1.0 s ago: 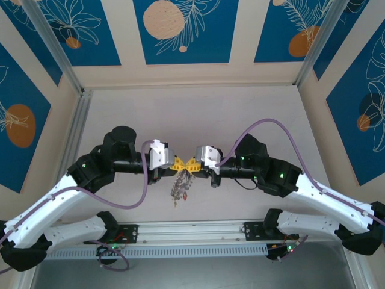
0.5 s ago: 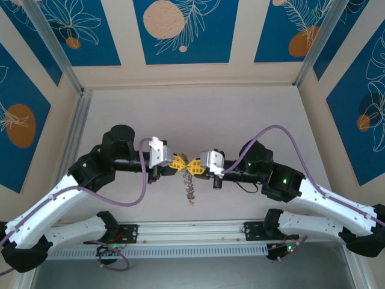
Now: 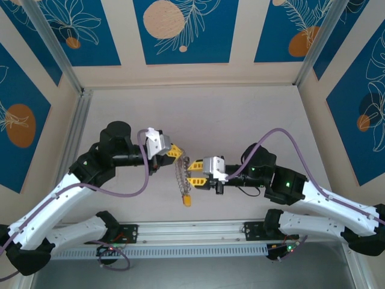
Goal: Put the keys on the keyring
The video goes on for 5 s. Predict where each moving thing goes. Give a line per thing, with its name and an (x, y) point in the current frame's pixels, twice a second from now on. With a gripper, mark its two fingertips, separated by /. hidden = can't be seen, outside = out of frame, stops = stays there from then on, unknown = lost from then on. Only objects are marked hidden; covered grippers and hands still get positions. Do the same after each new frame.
metal ring disc with keys: (183, 174) (182, 174) (181, 175) (180, 175) (179, 171) (182, 158) (183, 163) (185, 158) stops
robot's left gripper: (181, 153)/(181, 153) (179, 150)/(179, 150) (179, 149)/(179, 149) (178, 150)/(178, 150) (178, 150)/(178, 150) (178, 148)/(178, 148) (181, 148)/(181, 148) (195, 142)/(195, 142) (182, 131)/(198, 142) (127, 137)/(150, 140) (115, 138)/(136, 139)
robot's right gripper: (188, 178)/(188, 169) (192, 169)/(194, 161) (190, 169)/(191, 162) (189, 165)/(189, 160) (185, 165)/(185, 161) (199, 157)/(207, 145) (222, 140)/(239, 135) (227, 141)/(247, 136) (236, 138)/(257, 138) (234, 143)/(254, 139) (244, 136)/(264, 136)

